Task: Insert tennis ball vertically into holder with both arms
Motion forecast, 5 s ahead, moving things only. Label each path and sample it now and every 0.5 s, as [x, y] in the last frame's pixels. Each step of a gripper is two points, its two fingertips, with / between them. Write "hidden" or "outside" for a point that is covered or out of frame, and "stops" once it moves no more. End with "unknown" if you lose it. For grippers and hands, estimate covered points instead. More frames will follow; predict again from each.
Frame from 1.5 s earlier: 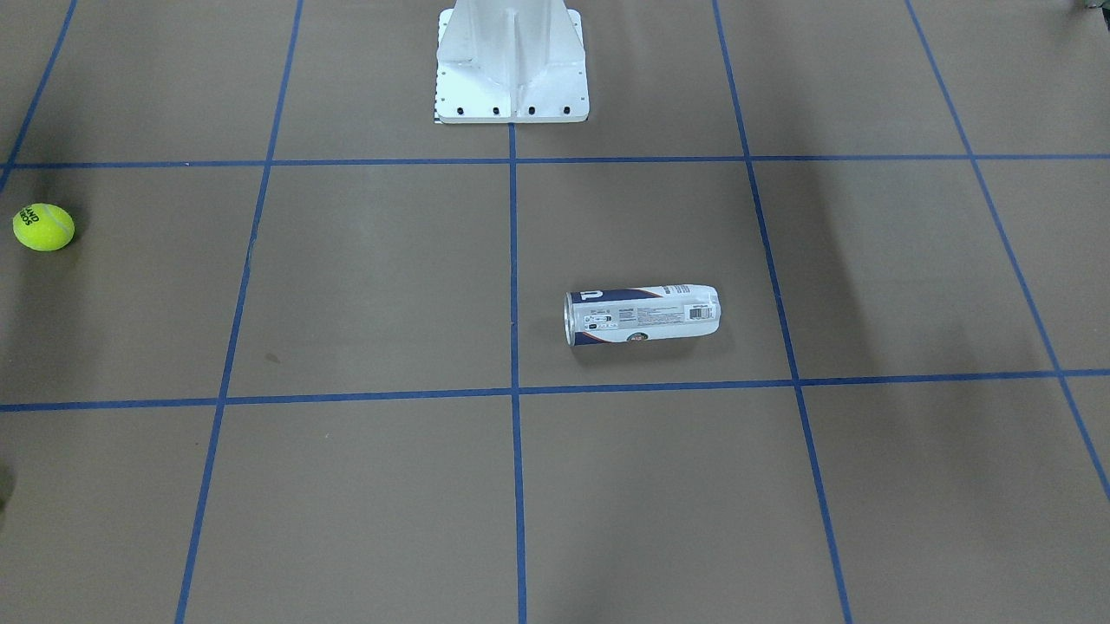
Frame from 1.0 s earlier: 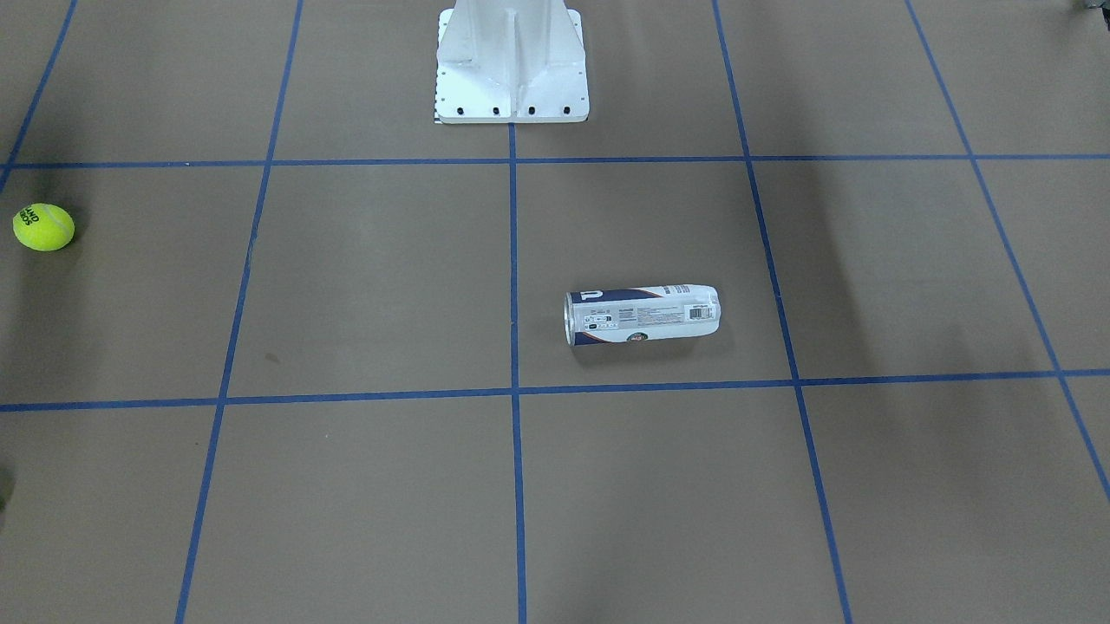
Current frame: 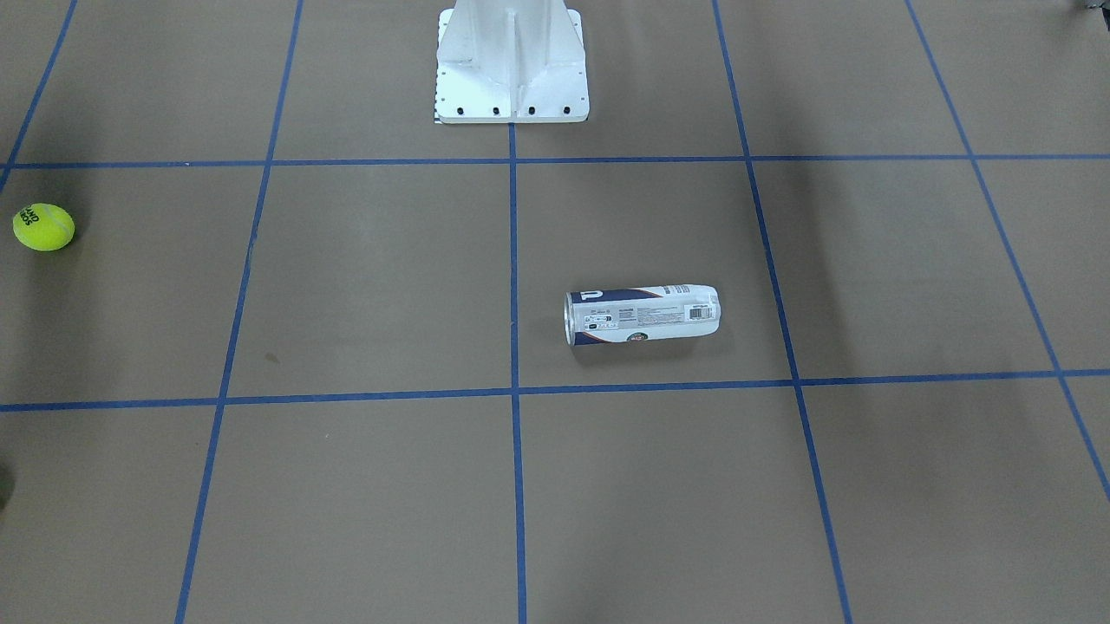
robot's left gripper: outside outside outside outside outside outside/[1039, 266] [953, 329]/[879, 264] [763, 304]/[720, 239] [652, 287]/[629, 231] [630, 298]/[612, 244] [624, 326]/[611, 272]

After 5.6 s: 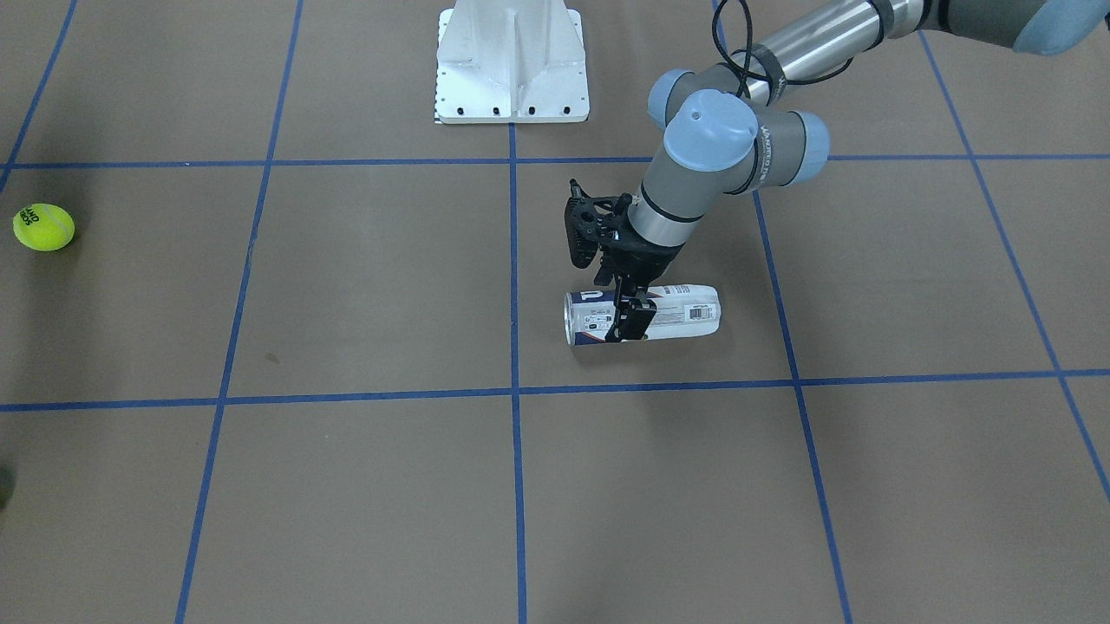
white and blue tennis ball can: [642, 315] [642, 315] [642, 315] [642, 315] [642, 315] [640, 313] [637, 309] [632, 306] [611, 294] [554, 264] [497, 234]
robot's left gripper: [611, 340]/[600, 288] [596, 346]/[587, 296] [592, 348]/[584, 298] [585, 350]/[577, 302] [584, 351]/[575, 304] [576, 348]/[566, 301] [579, 351]/[568, 304] [579, 350]/[569, 311] [551, 326]/[542, 287] [488, 272]/[473, 230] [438, 224]/[415, 175]

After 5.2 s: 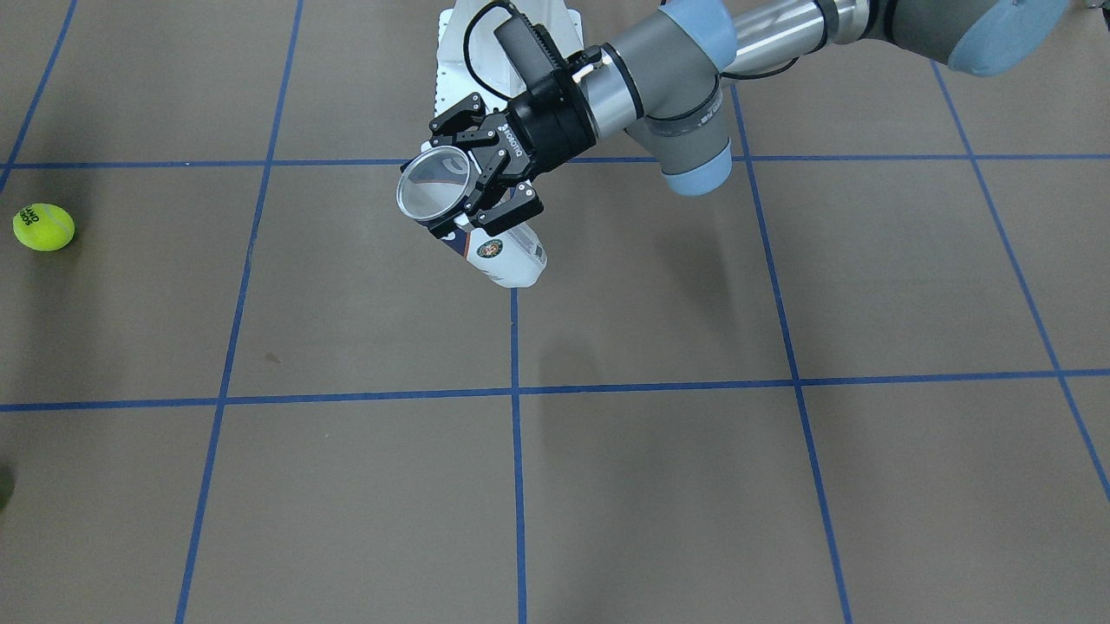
white and blue tennis ball can: [474, 222] [480, 242] [486, 263] [491, 265] [499, 270] [511, 285] stops
robot's left gripper: [432, 227]/[407, 177] [459, 260]/[421, 205] [481, 282]/[443, 230] [476, 278]/[442, 229] [497, 282]/[461, 233] [507, 299]/[471, 254] [502, 296]/[467, 251] [491, 286]/[457, 241] [498, 290]/[461, 241] [507, 293]/[464, 237] [517, 299]/[474, 244]

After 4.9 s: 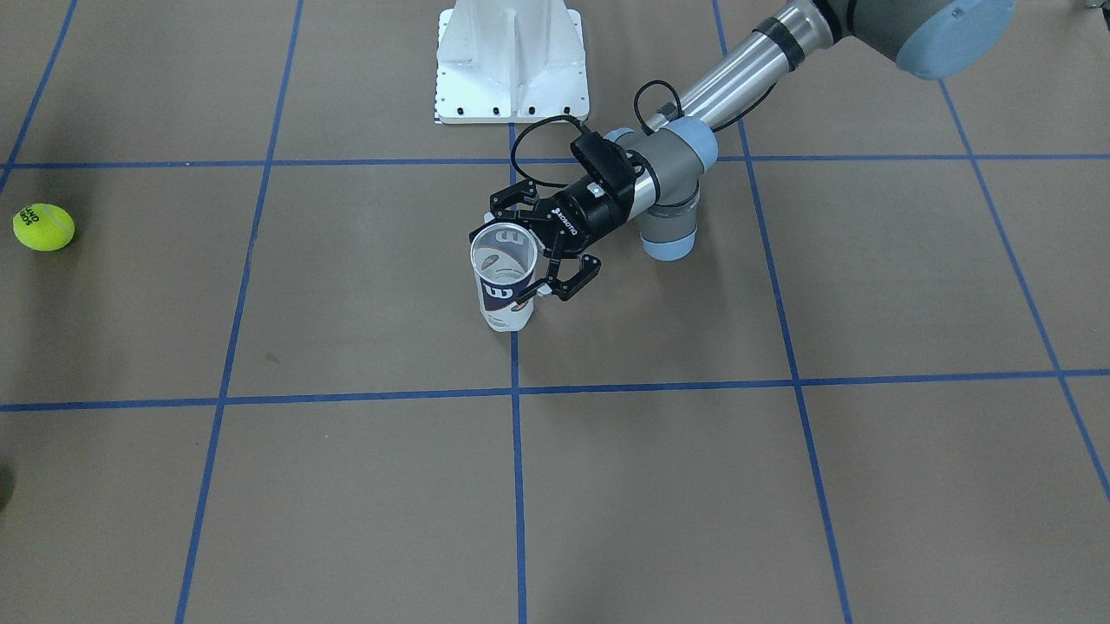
robot's right gripper: outside outside outside outside outside outside outside [14, 196]/outside [53, 220]/outside [70, 224]/[7, 226] [72, 228]/[7, 230]

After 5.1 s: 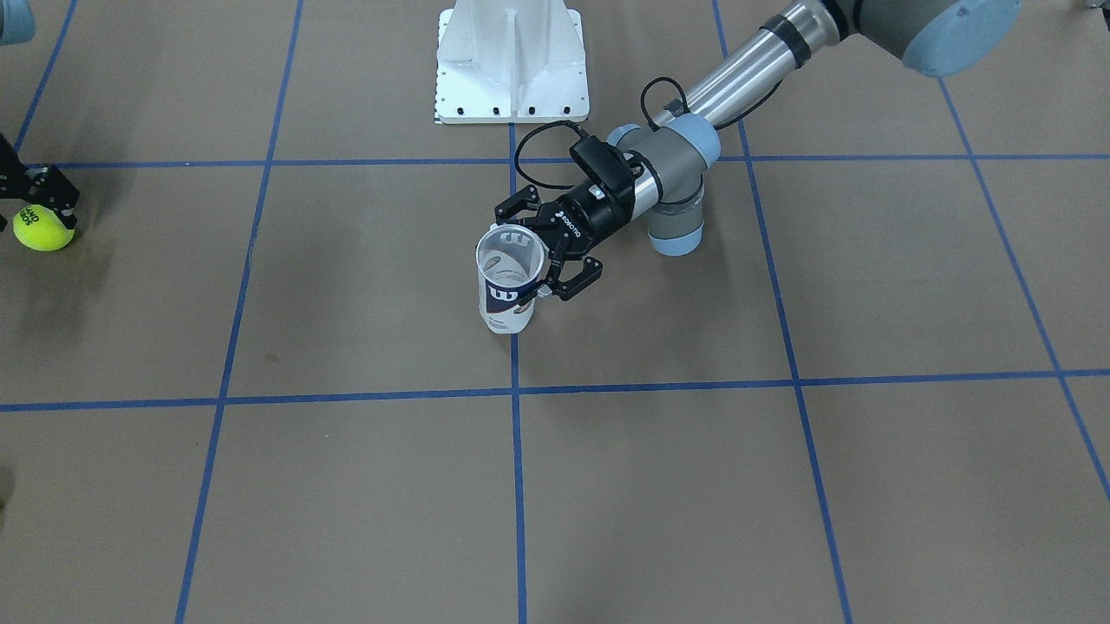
yellow tennis ball with bold logo: [43, 227] [62, 228] [81, 229] [100, 230] [224, 213] [363, 203] [454, 211] [499, 220] [500, 227] [506, 288] hidden
robot's right gripper: [71, 228]/[7, 230] [68, 232]/[22, 233] [87, 229]/[43, 234] [125, 231]/[79, 236] [241, 222]/[191, 221] [403, 207]/[350, 200] [504, 227]/[449, 215] [528, 233]/[474, 220] [530, 236]/[469, 221] [537, 231]/[462, 214] [489, 238]/[412, 224]

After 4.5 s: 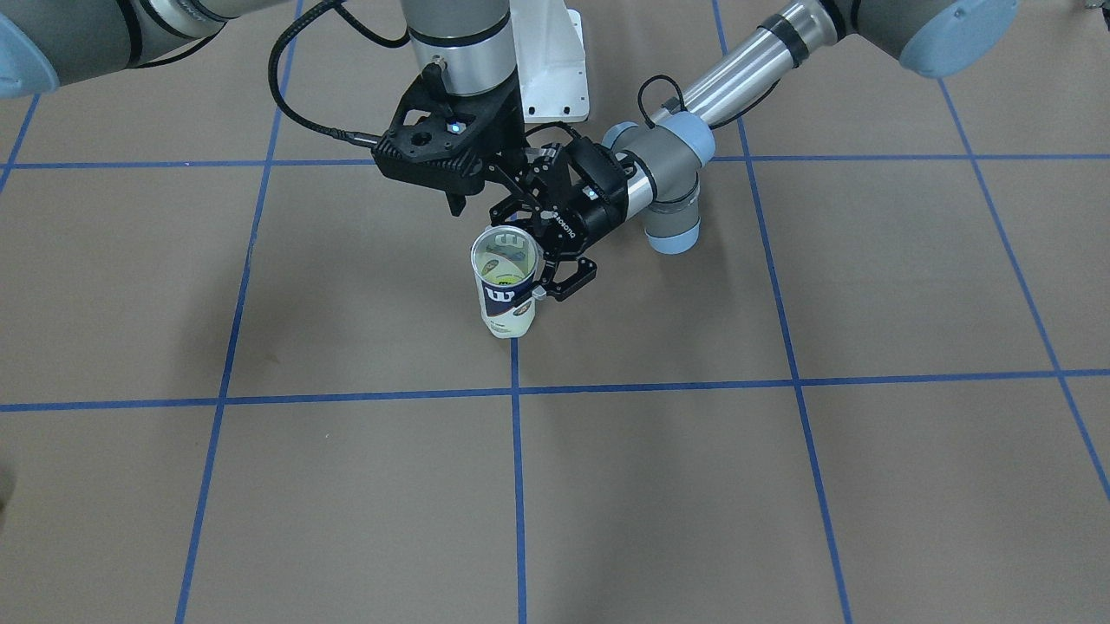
robot's right gripper: [537, 231]/[462, 214] [484, 239]/[406, 226] [299, 299]/[210, 295] [105, 401]/[8, 410] [3, 481]/outside outside outside outside outside [1, 493]/outside [18, 502]/outside

